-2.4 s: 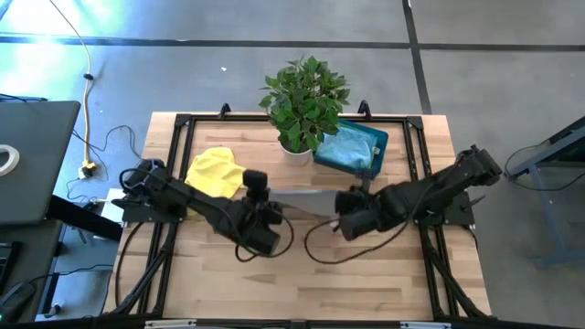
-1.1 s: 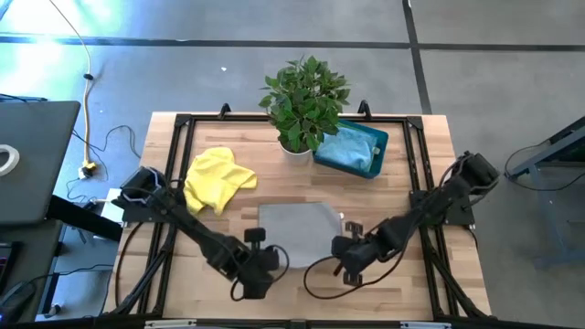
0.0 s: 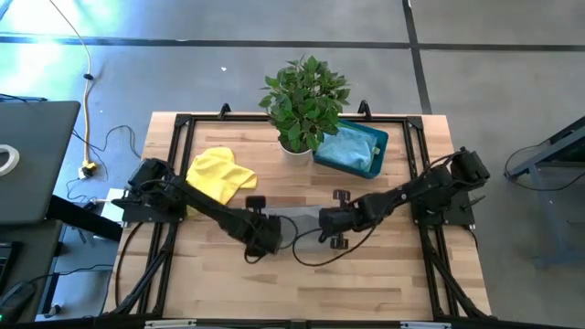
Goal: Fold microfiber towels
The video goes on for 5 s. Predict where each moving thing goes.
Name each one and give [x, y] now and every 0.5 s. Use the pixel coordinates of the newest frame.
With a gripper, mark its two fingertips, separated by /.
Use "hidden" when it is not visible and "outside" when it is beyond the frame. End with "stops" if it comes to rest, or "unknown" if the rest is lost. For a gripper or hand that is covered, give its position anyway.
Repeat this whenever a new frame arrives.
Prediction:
gray microfiber towel: [300, 228] [302, 226] [301, 224] [301, 221] [304, 214] [305, 212] [306, 213] [311, 219] [318, 228] stops
robot's left gripper: [264, 222]/[264, 222] [265, 208]/[265, 208] [258, 205]/[259, 211] [261, 225]/[261, 232] [257, 237]/[257, 243] [254, 240]/[255, 246] [254, 241]/[254, 247] [253, 242]/[253, 248] [254, 242]/[253, 248] [252, 244]/[251, 250] [248, 251]/[247, 257]
robot's right gripper: [328, 221]/[328, 221] [330, 210]/[330, 210] [338, 216]/[340, 208] [327, 233]/[330, 228] [338, 213]/[341, 208] [326, 204]/[329, 199] [310, 217]/[313, 212] [322, 237]/[324, 231] [310, 253]/[310, 245] [300, 273]/[297, 259] [300, 266]/[298, 254]

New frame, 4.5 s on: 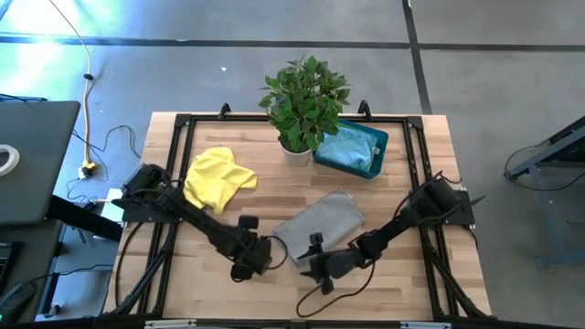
gray microfiber towel: [319, 228] [320, 228] [321, 228] [325, 225] [329, 222] [334, 220] [339, 220] [348, 220] [346, 219] [342, 222] [337, 229]
robot's right gripper: [300, 273]/[297, 259] [300, 266]/[298, 254] [301, 263]/[301, 261] [302, 262]/[302, 261] [327, 220]/[328, 219] [341, 213]/[342, 213] [352, 213]/[352, 212] [370, 216]/[376, 212] [373, 225]/[381, 221] [341, 226]/[348, 222] [332, 223]/[339, 220]

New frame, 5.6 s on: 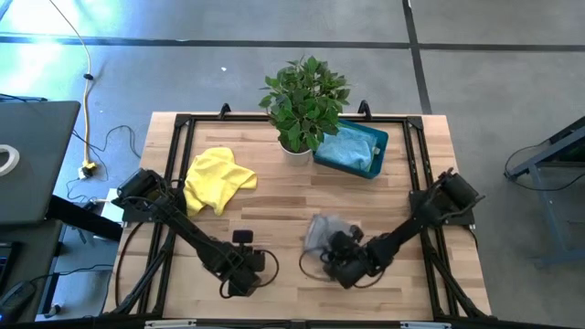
gray microfiber towel: [330, 239] [339, 268] [339, 268] [340, 268] [341, 268] [341, 268] [341, 268] [341, 267] [340, 267] [337, 263] [333, 249]
robot's left gripper: [251, 259]/[251, 265] [250, 261]/[250, 268] [251, 266]/[250, 273] [250, 267]/[249, 274] [250, 267]/[249, 274] [250, 267]/[250, 274] [250, 268]/[250, 275] stops
robot's right gripper: [326, 250]/[331, 244] [335, 286]/[338, 277] [324, 278]/[329, 271] [331, 291]/[334, 283] [346, 277]/[351, 270] [363, 263]/[369, 257] [363, 277]/[374, 270] [354, 263]/[366, 260] [352, 261]/[358, 258] [352, 254]/[352, 254] [346, 239]/[346, 239]

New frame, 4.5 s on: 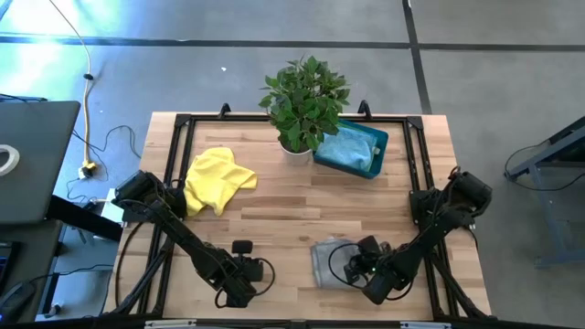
gray microfiber towel: [337, 263] [333, 249] [344, 205] [352, 163] [353, 145] stops
yellow microfiber towel: [216, 180] [216, 180] [216, 180] [216, 180] [216, 180] [216, 180] [216, 180] [216, 180] [216, 180] [223, 187] [233, 196]
robot's left gripper: [252, 272]/[252, 278] [252, 272]/[251, 278] [256, 267]/[254, 274] [262, 253]/[261, 260] [264, 247]/[263, 253] [264, 247]/[262, 253] [269, 225]/[270, 231] [226, 173]/[228, 178] [206, 178]/[208, 182] [216, 186]/[219, 189] [235, 202]/[237, 205]
robot's right gripper: [352, 254]/[352, 254] [346, 239]/[346, 239] [355, 197]/[355, 197] [357, 147]/[357, 147] [350, 130]/[350, 130] [348, 134]/[349, 131] [349, 143]/[353, 136] [342, 196]/[347, 188] [345, 224]/[350, 216] [340, 226]/[346, 218] [334, 227]/[340, 219]

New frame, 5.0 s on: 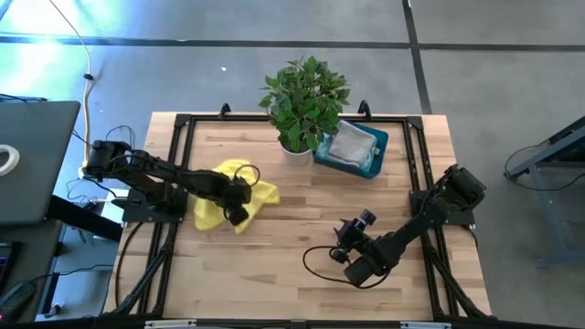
yellow microfiber towel: [233, 196] [251, 213] stops
robot's left gripper: [235, 202]/[237, 205] [281, 237]/[281, 241] [265, 247]/[265, 251] [264, 253]/[265, 262] [266, 246]/[266, 256] [255, 235]/[257, 243] [258, 236]/[260, 243] [251, 241]/[254, 250] [253, 240]/[258, 248] [254, 235]/[258, 243] [255, 246]/[255, 247]
robot's right gripper: [334, 227]/[340, 219] [323, 227]/[328, 219] [315, 220]/[321, 213] stops

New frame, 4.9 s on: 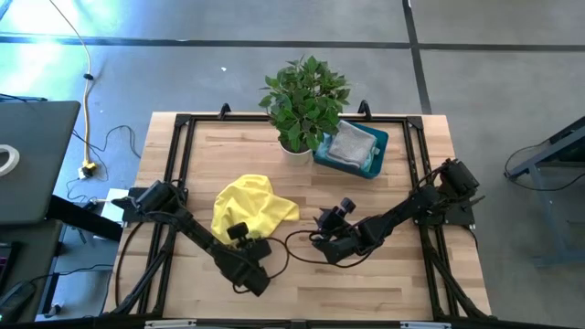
yellow microfiber towel: [250, 210] [250, 215] [249, 224] [249, 224] [247, 229] [252, 236] [276, 220] [302, 207] [300, 190] [298, 174] [304, 196]
robot's left gripper: [254, 244]/[255, 244] [255, 247]/[255, 247] [252, 252]/[252, 252] [249, 256]/[249, 256] [251, 261]/[251, 261] [252, 259]/[252, 259] [265, 238]/[265, 238] [272, 202]/[272, 202] [262, 179]/[262, 179] [260, 161]/[260, 161] [265, 190]/[265, 190]
robot's right gripper: [314, 217]/[319, 210] [295, 225]/[298, 217] [280, 241]/[280, 232] [282, 246]/[282, 236] [290, 233]/[291, 224] [292, 232]/[292, 231] [308, 210]/[308, 210] [327, 195]/[327, 195] [342, 176]/[342, 176] [345, 157]/[345, 157] [344, 175]/[344, 175]

